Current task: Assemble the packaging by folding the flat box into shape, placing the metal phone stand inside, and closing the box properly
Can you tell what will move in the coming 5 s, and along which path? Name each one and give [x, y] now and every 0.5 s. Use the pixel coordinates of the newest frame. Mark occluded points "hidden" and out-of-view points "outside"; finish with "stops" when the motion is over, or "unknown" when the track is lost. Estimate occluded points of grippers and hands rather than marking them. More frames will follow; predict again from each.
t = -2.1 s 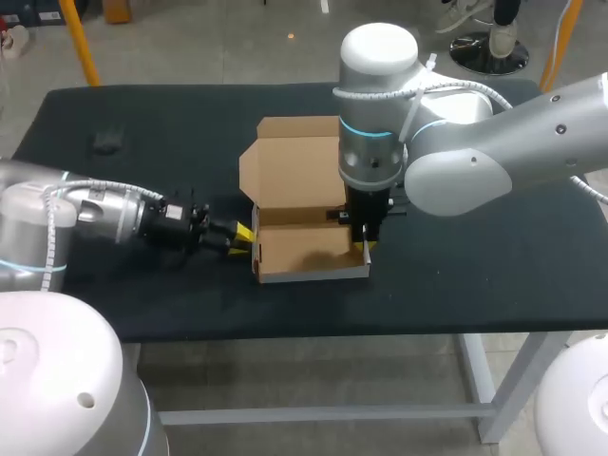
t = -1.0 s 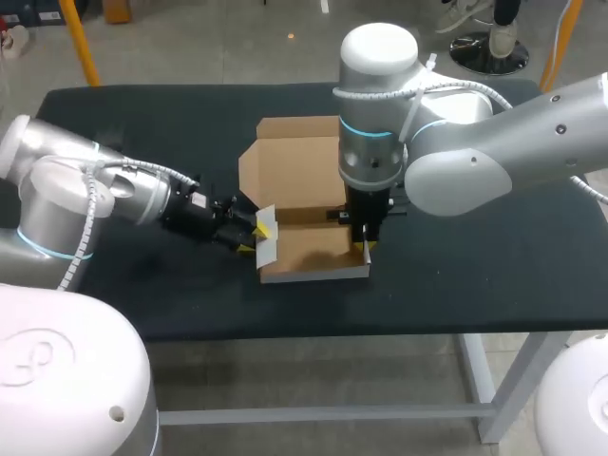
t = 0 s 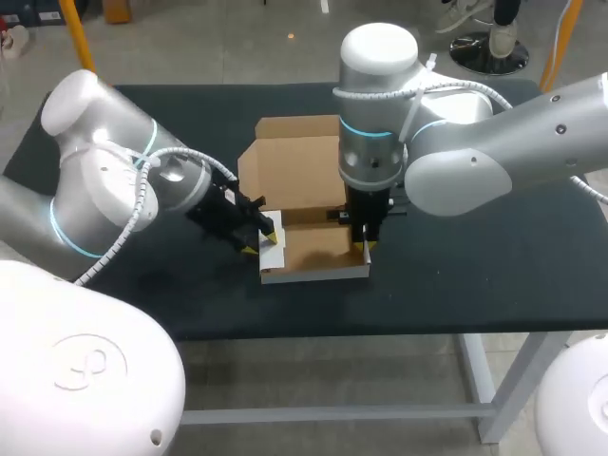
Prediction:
robot's right gripper: [368, 244] [368, 244] [368, 244] [368, 244] [368, 244] [368, 244] [369, 244] [368, 244] [365, 242] [370, 235] [390, 229]

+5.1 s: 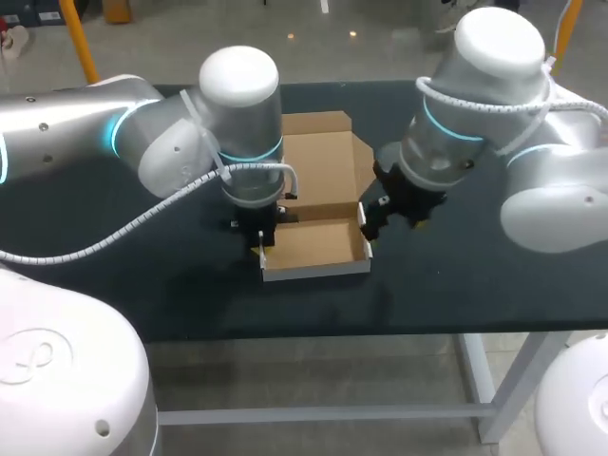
cardboard mailer box: [310, 197] [308, 197] [306, 199] [301, 198] [296, 198] [297, 197] [297, 193] [300, 197] [303, 202] [297, 201] [297, 200]
robot's left gripper: [260, 247] [257, 248] [254, 248] [248, 248] stops
robot's right gripper: [395, 230] [410, 233] [414, 233] [441, 244] [440, 248] [436, 248] stops

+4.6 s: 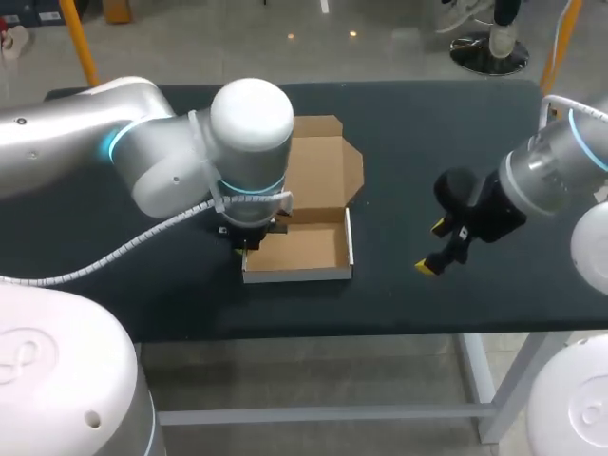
robot's left gripper: [244, 247] [245, 248] [247, 250] [249, 243] [228, 244] [188, 248] [163, 253] [150, 253] [142, 258] [143, 258] [152, 257]
robot's right gripper: [434, 247] [433, 248] [432, 247] [432, 245] [445, 237] [467, 236] [491, 238] [515, 229] [521, 217] stops

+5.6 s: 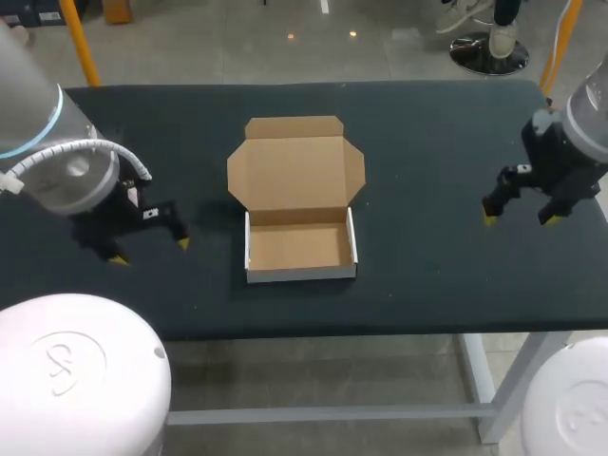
robot's left gripper: [151, 247] [147, 237] [139, 234] [141, 232] [137, 228] [133, 217] [132, 201] [119, 192] [112, 184] [110, 174] [109, 170]

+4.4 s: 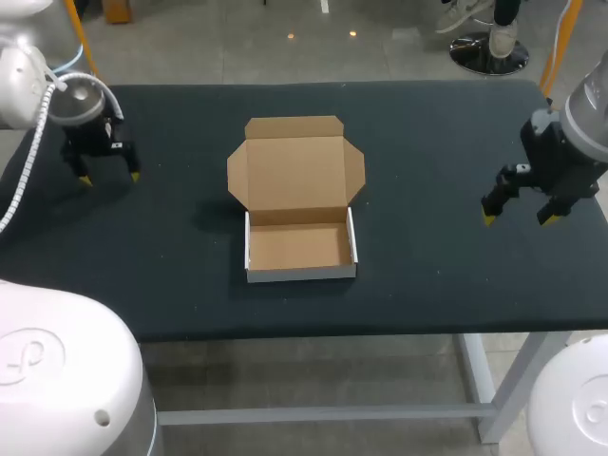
robot's left gripper: [111, 176] [109, 170] [108, 165] [108, 160] [107, 155] [106, 153] [106, 149] [108, 146] [109, 143] [110, 141] [109, 137]

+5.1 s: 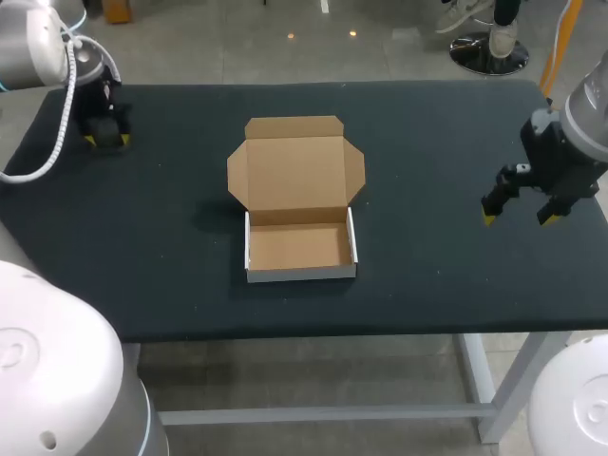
dark metal phone stand: [106, 136] [102, 139] [103, 147] [106, 157] [116, 169] [123, 177] [141, 190] [170, 201] [211, 209] [255, 216] [280, 229]
robot's left gripper: [108, 136] [104, 138] [101, 147] [109, 158] [118, 170] [123, 178] [136, 191] [174, 202] [215, 203] [257, 212] [282, 224]
robot's right gripper: [519, 217] [519, 217] [492, 206] [480, 224] [469, 233] [448, 233] stops

